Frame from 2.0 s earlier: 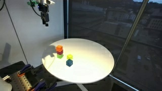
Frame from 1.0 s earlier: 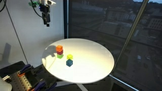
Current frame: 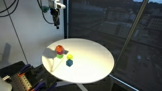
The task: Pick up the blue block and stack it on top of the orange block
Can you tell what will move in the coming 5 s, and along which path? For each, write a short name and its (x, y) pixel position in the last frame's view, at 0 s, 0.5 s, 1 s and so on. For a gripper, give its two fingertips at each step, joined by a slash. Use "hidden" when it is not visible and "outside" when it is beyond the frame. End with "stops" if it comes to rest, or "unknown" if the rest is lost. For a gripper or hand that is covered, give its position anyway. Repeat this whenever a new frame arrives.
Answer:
gripper: (58, 29)/(56, 26) (62, 33)/(60, 30) (64, 36)/(63, 33) (67, 39)/(64, 36) (69, 42)/(65, 39) (71, 44)/(65, 41) (72, 48)/(67, 45) (72, 51)/(67, 48) (72, 54)/(67, 51) stops

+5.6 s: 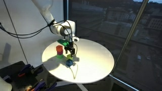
blue block: (69, 63) (69, 63) (69, 63) (69, 63) (69, 63) (69, 63) (69, 63) (70, 62) (70, 61) (71, 59) (72, 56)
gripper: (72, 57)/(67, 54) (71, 59)/(67, 55) (73, 59)/(68, 56) (72, 61)/(67, 57) (73, 62)/(67, 58) (72, 63)/(67, 60) (71, 64)/(67, 62) (71, 64)/(68, 62) (71, 63)/(68, 61) (72, 60)/(69, 58) (73, 57)/(70, 55)

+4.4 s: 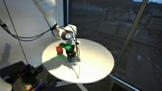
blue block: (71, 59) (72, 56) (72, 53) (72, 50) (71, 48) (68, 47) (65, 46) (62, 46) (61, 45) stops
gripper: (72, 60)/(69, 58) (73, 57)/(70, 56) (73, 54)/(70, 53) (74, 51)/(70, 50) (72, 49)/(69, 47) (69, 48)/(65, 46) (66, 47)/(63, 46) (64, 46)/(60, 45) (62, 46)/(59, 45) stops

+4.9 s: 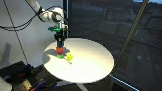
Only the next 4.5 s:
gripper: (62, 45)/(58, 44) (63, 44)/(58, 43) (64, 44)/(58, 43) (65, 43)/(59, 41) (65, 42)/(59, 40) (62, 43)/(57, 41) (59, 44)/(53, 41) (57, 43)/(51, 40) stops

